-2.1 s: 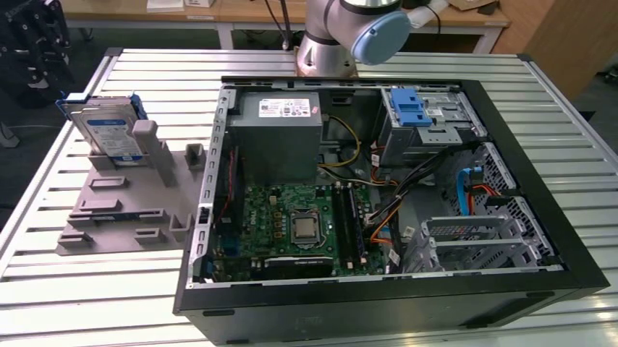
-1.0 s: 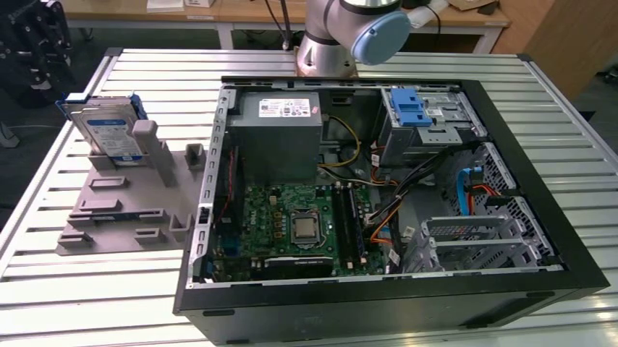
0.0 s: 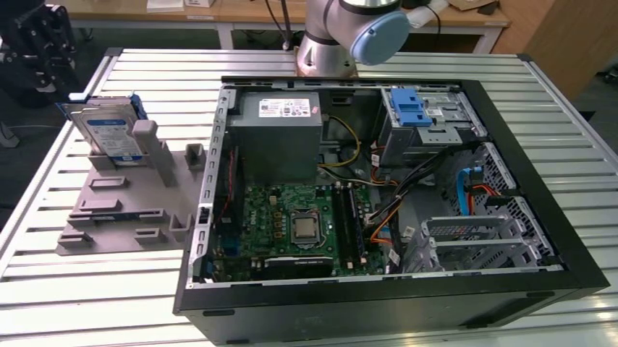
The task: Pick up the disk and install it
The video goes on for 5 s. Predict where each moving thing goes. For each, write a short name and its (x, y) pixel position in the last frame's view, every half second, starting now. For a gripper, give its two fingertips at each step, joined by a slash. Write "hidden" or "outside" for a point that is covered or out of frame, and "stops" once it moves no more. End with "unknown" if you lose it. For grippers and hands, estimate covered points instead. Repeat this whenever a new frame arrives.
black robot gripper: (63, 108)/(74, 87) (64, 109)/(75, 88) (65, 109)/(76, 89) (66, 110)/(76, 90) (66, 111)/(77, 90) (68, 112)/(78, 92) (70, 113)/(80, 94) (72, 115)/(82, 95) (74, 117)/(83, 97) stops

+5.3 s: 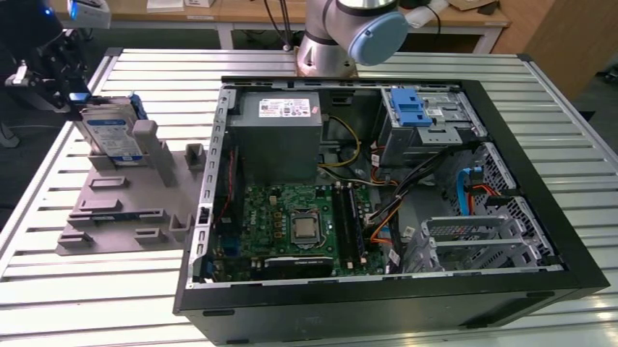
black robot gripper: (78, 120)/(87, 101) (80, 122)/(88, 103) (82, 124)/(89, 105) (83, 125)/(91, 106) (84, 125)/(91, 108) (84, 125)/(90, 110) (84, 125)/(89, 113) stops

